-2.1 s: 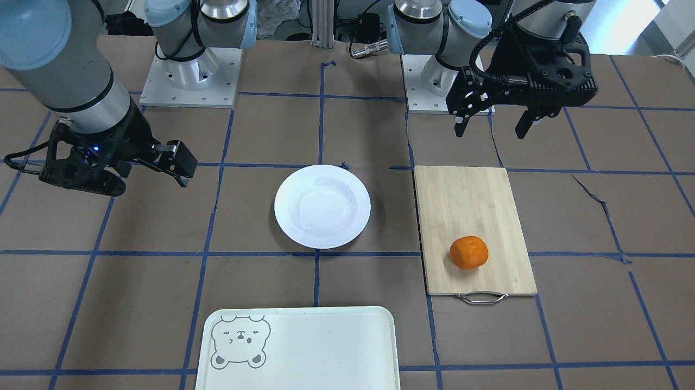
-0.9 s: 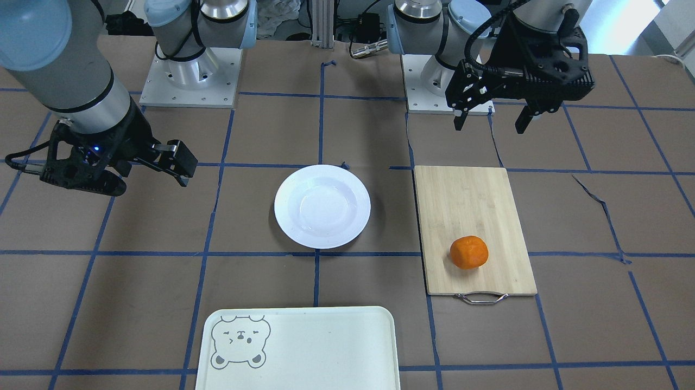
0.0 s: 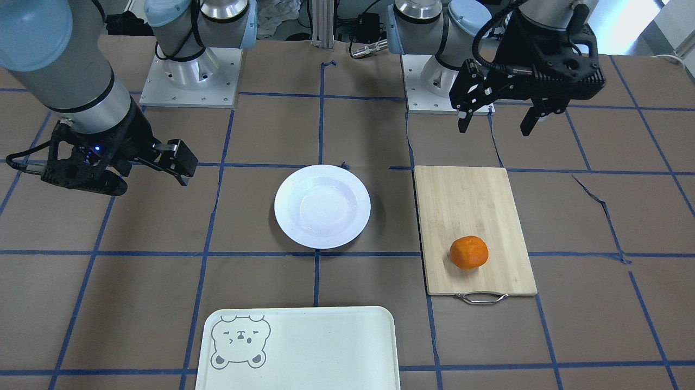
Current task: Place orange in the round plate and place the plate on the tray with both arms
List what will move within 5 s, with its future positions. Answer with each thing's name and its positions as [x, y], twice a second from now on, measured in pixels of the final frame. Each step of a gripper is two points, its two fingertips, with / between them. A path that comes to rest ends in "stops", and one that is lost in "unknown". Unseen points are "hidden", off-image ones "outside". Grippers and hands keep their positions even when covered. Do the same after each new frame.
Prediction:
orange: [469, 252] [469, 252] [469, 252] [469, 252] [469, 252] [470, 252] [446, 243] [363, 209] [324, 192] stops
robot's left gripper: [522, 132]/[464, 131] [514, 175]/[460, 174] [502, 216]/[458, 220] [489, 226]/[451, 237] [487, 242]/[451, 252] [487, 245]/[461, 254] [470, 242]/[443, 249] [373, 200]/[344, 202] [340, 190]/[312, 191] [365, 198]/[324, 202] [405, 162]/[352, 163]

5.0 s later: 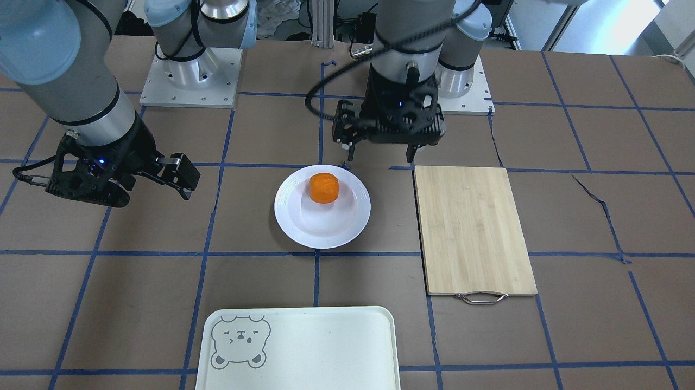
orange: [324, 187] [324, 187] [324, 187] [324, 187] [324, 187] [324, 187] [330, 194] [336, 206] [336, 243] [336, 283] [328, 337]
white round plate: [323, 206] [323, 206] [323, 206] [323, 206] [323, 206] [323, 206] [325, 209] [327, 215] [327, 240] [326, 268] [320, 315]
robot's left gripper: [405, 162]/[352, 163] [437, 128]/[380, 127] [494, 136]/[435, 139] [500, 145]/[440, 148] [501, 142]/[441, 145] [503, 137]/[443, 140] stops
robot's right gripper: [187, 195]/[135, 186] [215, 221]/[168, 215] [250, 228]/[209, 228] [278, 228]/[245, 232] [294, 218]/[264, 224] [308, 214]/[280, 221] [306, 217]/[288, 222] [300, 222]/[296, 223] [297, 235]/[295, 236] [294, 273]/[291, 274] [288, 335]/[285, 336]

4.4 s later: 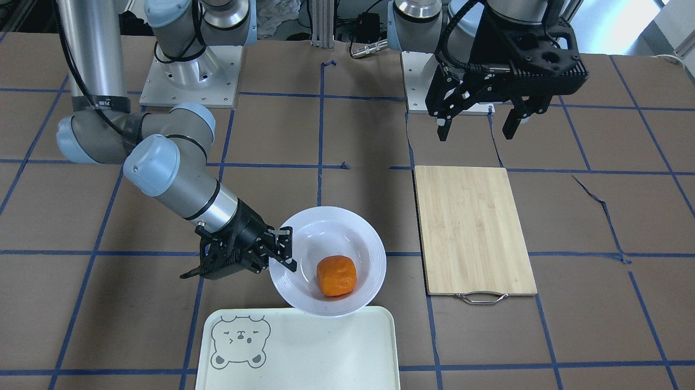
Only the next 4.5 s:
orange: [337, 275] [329, 329] [324, 368] stops
white round plate: [327, 261] [321, 308] [317, 343] stops
robot's right gripper: [294, 265]/[291, 266] [290, 327]/[287, 328] [280, 356]/[277, 357] [284, 356]/[280, 357] [282, 364]/[265, 367] [252, 356]/[214, 358] [214, 275]/[167, 271] [178, 182]/[125, 173] [169, 170]/[115, 159] [170, 163]/[116, 152]

